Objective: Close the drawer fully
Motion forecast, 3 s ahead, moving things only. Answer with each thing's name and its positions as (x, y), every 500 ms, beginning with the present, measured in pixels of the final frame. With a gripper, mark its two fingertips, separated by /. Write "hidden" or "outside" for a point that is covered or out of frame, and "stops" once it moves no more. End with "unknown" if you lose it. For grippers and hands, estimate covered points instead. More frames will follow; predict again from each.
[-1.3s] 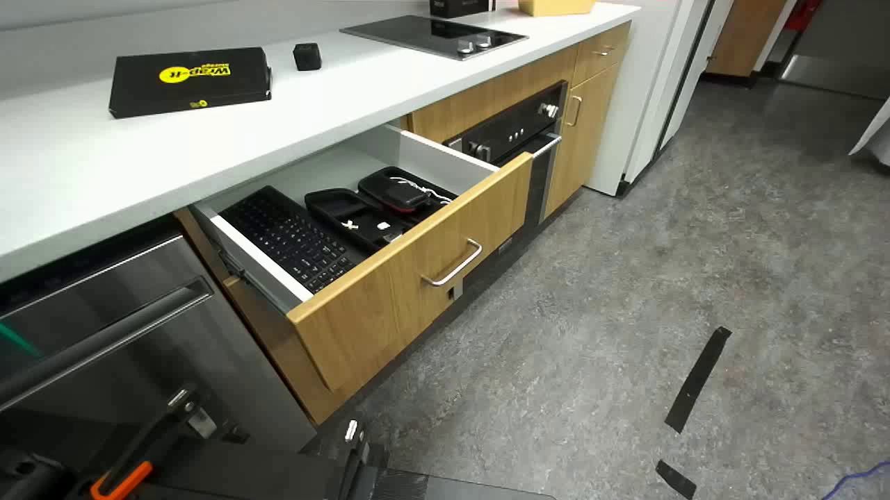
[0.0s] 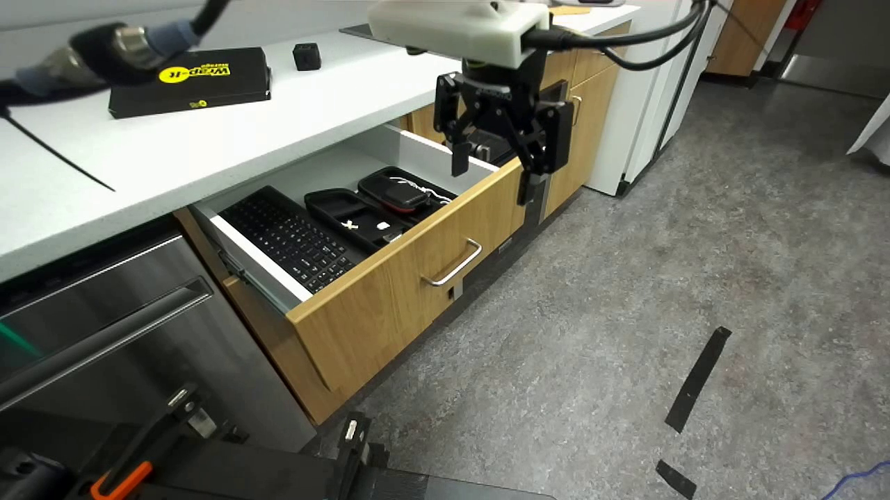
wooden drawer with metal handle: (378, 242) (378, 242) (378, 242) (352, 231) (321, 218) (302, 209) (293, 205)
black robot gripper: (459, 174)/(523, 203) (468, 180)/(528, 209) (504, 230)/(549, 259) (472, 230)/(510, 258) (430, 222)/(461, 247) (411, 212)/(439, 237) (388, 209)/(417, 235)

